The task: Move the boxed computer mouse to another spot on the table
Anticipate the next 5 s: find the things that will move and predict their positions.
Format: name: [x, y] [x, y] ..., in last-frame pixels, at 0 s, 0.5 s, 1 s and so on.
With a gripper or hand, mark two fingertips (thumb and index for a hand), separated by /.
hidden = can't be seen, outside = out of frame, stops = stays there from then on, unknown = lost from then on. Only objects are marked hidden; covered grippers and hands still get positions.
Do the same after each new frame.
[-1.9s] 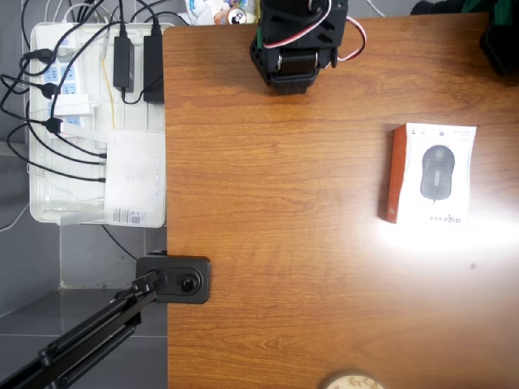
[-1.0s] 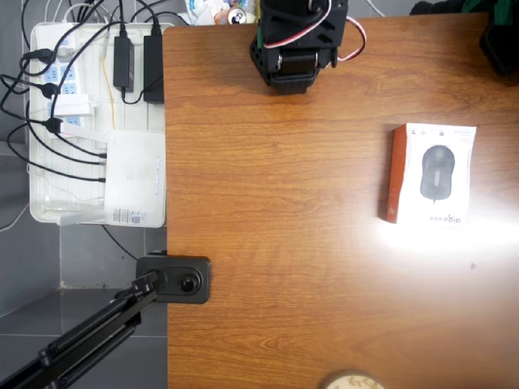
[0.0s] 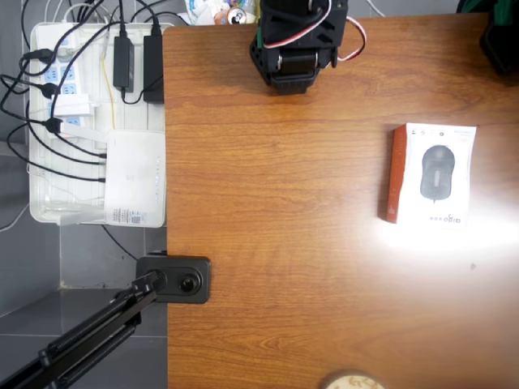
boxed computer mouse: [432, 175] [432, 175] [432, 175] [432, 175] [432, 175] [432, 175] [434, 181] [437, 187] [439, 193] [305, 215] [231, 201]
black robot gripper: outside outside outside outside outside [517, 223]/[492, 219] [500, 213]/[464, 203] [484, 202]/[435, 188] [467, 192]/[406, 173] [324, 226]/[300, 179] [245, 223]/[242, 164]

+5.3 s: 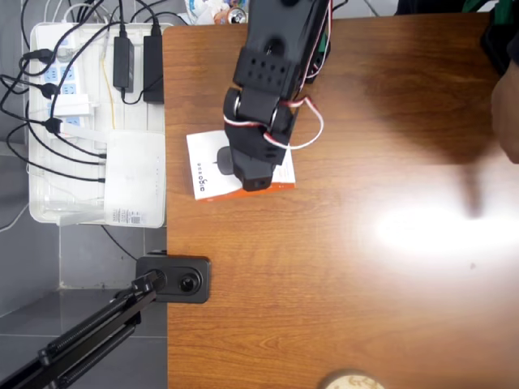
black robot gripper: [254, 187]/[249, 136] [249, 188]/[246, 136] [247, 195]/[244, 136] [240, 227]/[239, 166] [262, 359]/[255, 341] outside outside outside outside outside outside
human hand: outside [514, 159]/[500, 163] [513, 153]/[494, 154] outside outside outside outside outside outside outside outside

